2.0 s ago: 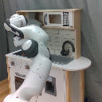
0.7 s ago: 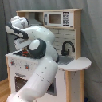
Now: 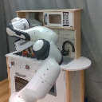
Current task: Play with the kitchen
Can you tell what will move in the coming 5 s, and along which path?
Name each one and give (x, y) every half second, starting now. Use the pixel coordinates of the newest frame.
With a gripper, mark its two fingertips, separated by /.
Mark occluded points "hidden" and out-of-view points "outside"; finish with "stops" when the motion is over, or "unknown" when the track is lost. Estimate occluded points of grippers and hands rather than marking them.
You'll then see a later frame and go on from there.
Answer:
small metal pot: (34, 52) (34, 52) (34, 52) (36, 53) (40, 52) (45, 51) (50, 51) (54, 52) (55, 53) (54, 54) (53, 56)
gripper: (31, 52)/(31, 52) (31, 54)/(31, 54) (32, 55)/(32, 55) (34, 56)/(34, 56) (35, 55)/(35, 55) (41, 53)/(41, 53) (49, 54)/(49, 54) (53, 54)/(53, 54) (51, 54)/(51, 54) (50, 55)/(50, 55) (49, 56)/(49, 56)

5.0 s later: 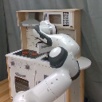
small metal pot: (53, 56) (53, 56) hidden hidden hidden hidden hidden hidden (56, 60) stops
gripper: (49, 56)/(49, 56) (50, 58)/(50, 58) (52, 58)/(52, 58) (52, 59)/(52, 59) (55, 58)/(49, 60) (48, 51)/(41, 53) (39, 45)/(33, 49) (33, 39)/(27, 44) (30, 36)/(25, 42) (22, 37)/(17, 43) (14, 40)/(10, 46)

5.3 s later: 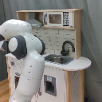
gripper: (9, 42)/(6, 49) (2, 47)/outside outside outside outside outside outside outside outside outside outside

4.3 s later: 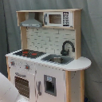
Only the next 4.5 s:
gripper: outside outside outside outside outside outside outside outside/(2, 90) outside/(3, 87) outside/(4, 84)

